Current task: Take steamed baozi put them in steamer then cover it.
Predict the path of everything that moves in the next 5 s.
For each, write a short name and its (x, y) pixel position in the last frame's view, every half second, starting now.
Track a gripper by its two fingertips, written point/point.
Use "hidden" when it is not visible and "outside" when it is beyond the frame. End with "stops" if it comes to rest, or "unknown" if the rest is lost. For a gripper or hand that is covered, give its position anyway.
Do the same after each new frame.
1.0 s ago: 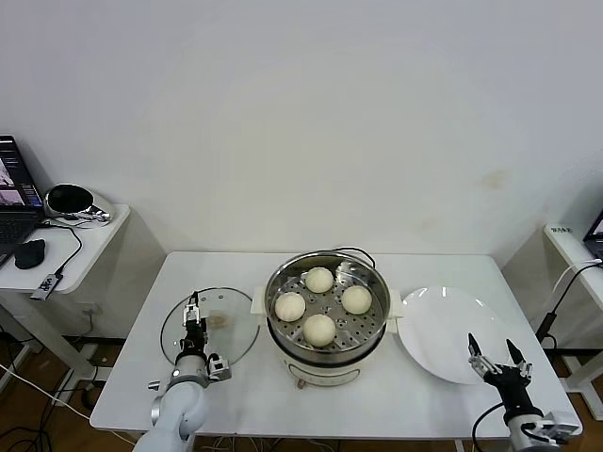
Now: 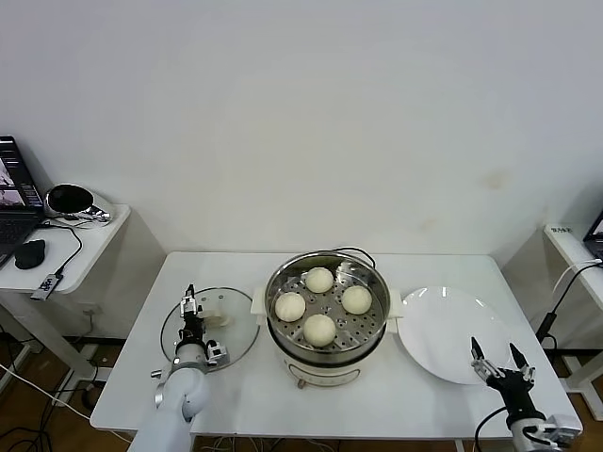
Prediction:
glass lid with cream handle: (210, 330) (209, 330) (210, 329) (190, 329) (158, 322) (202, 303) (258, 288) (319, 287) (326, 298) stops
robot's left gripper: (193, 284)/(202, 307) (196, 294)/(201, 309) (201, 300)/(202, 303) (185, 297)/(186, 299) (147, 289)/(149, 291) (152, 265)/(154, 268) (228, 249)/(230, 252) (307, 243)/(308, 246) (319, 254)/(319, 257) (322, 259)/(322, 262) (321, 261)/(321, 264)
robot's right gripper: (514, 348)/(478, 340) (516, 349)/(480, 341) (515, 349)/(479, 342) (508, 342)/(472, 336) (500, 337)/(464, 332) (497, 340)/(461, 335) stops

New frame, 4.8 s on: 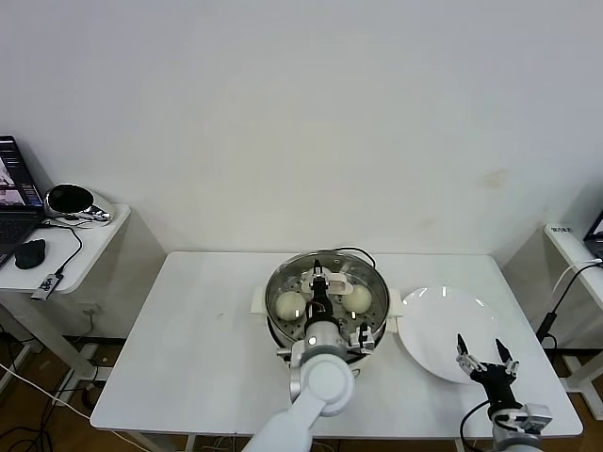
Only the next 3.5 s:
robot's left gripper: (320, 261)/(321, 264) (321, 263)/(321, 266) (325, 261)/(326, 275) (327, 256)/(332, 286) (320, 259)/(327, 289) (241, 249)/(266, 276) (204, 295)/(244, 310) (192, 350)/(233, 357)
robot's right gripper: (500, 343)/(464, 337) (500, 343)/(464, 337) (500, 343)/(464, 337) (499, 344)/(464, 338) (500, 345)/(464, 340) (492, 348)/(456, 343) (478, 360)/(441, 356) (468, 373)/(430, 372)

